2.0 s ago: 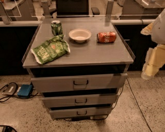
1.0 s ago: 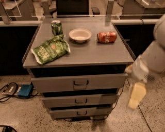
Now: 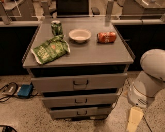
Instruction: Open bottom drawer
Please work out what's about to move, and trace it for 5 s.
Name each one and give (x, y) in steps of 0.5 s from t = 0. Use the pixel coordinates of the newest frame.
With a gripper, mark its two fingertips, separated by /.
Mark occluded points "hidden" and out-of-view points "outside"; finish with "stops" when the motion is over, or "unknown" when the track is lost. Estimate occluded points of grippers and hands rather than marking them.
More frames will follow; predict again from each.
robot gripper with yellow fingers: (123, 95)/(129, 131) (123, 107)/(125, 131) (125, 128)/(124, 131) (126, 119)/(120, 131) (126, 115)/(117, 131) (121, 106)/(110, 130) (115, 96)/(102, 123) (115, 97)/(102, 123) (115, 100)/(103, 124) (114, 101)/(102, 126) (111, 104)/(103, 130)

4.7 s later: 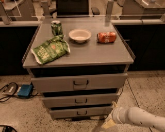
robot gripper with yellow fingers: (113, 102)/(102, 127) (110, 105)/(103, 131) (109, 105)/(103, 131) (107, 107)/(102, 131) (104, 110)/(100, 131) (103, 110)/(98, 131) (102, 109)/(97, 131) (102, 107)/(96, 130) (102, 106)/(96, 129) (102, 105)/(94, 127) (102, 105)/(94, 125)

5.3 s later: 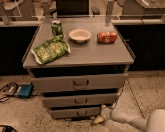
grey drawer with black handle: (81, 112) (81, 112) (81, 112) (81, 113) (81, 113) (81, 114) (81, 114) (81, 114) (81, 114) (81, 114) (81, 115)
robot gripper with yellow fingers: (102, 105)/(94, 123) (101, 105)/(94, 117) (100, 106)/(95, 112) (99, 106)/(95, 113) (98, 106)/(95, 114) (98, 108)/(95, 115) (98, 108)/(95, 115) (98, 107)/(95, 115) (98, 107)/(95, 115) (98, 108)/(95, 116) (99, 111)/(97, 118)

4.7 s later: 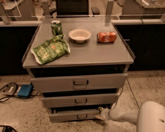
grey drawer with black handle: (81, 114) (81, 116) (81, 118) (82, 118) (82, 118) (82, 118) (82, 118) (82, 119) (82, 122) stops
robot gripper with yellow fingers: (98, 108)/(95, 116) (100, 112)/(98, 119) (101, 116)/(99, 122) (101, 116)/(99, 122) (102, 114)/(99, 124) (103, 112)/(98, 126) (104, 111)/(98, 126) (104, 117)/(101, 125) (105, 123)/(104, 129) stops

